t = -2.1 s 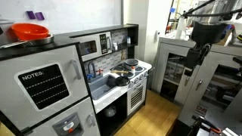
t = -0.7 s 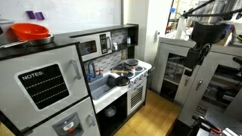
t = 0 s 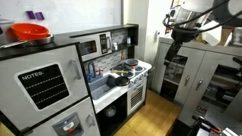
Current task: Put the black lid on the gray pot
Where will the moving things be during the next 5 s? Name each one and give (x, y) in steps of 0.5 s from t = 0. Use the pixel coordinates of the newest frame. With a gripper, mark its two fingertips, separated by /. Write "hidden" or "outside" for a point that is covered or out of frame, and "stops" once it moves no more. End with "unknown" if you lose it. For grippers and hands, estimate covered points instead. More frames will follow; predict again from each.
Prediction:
gripper: (172, 55)/(167, 64) (148, 61)/(142, 69) (143, 62)/(137, 69) (139, 64)/(133, 71) (128, 70)/(123, 77) (129, 72)/(122, 77) (128, 73)/(121, 78) (125, 74)/(118, 78) (124, 77)/(118, 82) stops

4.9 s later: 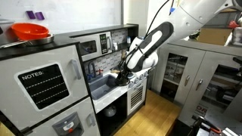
black lid: (122, 81) (122, 81) (122, 81) (125, 76) (133, 66) (142, 64) (144, 62) (144, 60) (143, 58) (140, 58) (136, 58)
gripper: (126, 76)/(119, 81) (124, 76)/(120, 80) (123, 77)/(120, 79) (126, 72)/(123, 74) (135, 62)/(132, 64) (145, 59)/(143, 61) (145, 58)/(143, 59) (146, 58)/(144, 60) (146, 55)/(144, 57) (141, 55)/(139, 56) (137, 55)/(135, 56)

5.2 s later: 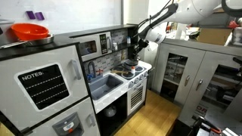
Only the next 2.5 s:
gripper: (135, 54)/(134, 56) (133, 56)/(132, 58) (132, 57)/(131, 59) (134, 55)/(130, 59) (139, 50)/(135, 53) (138, 49)/(135, 51)

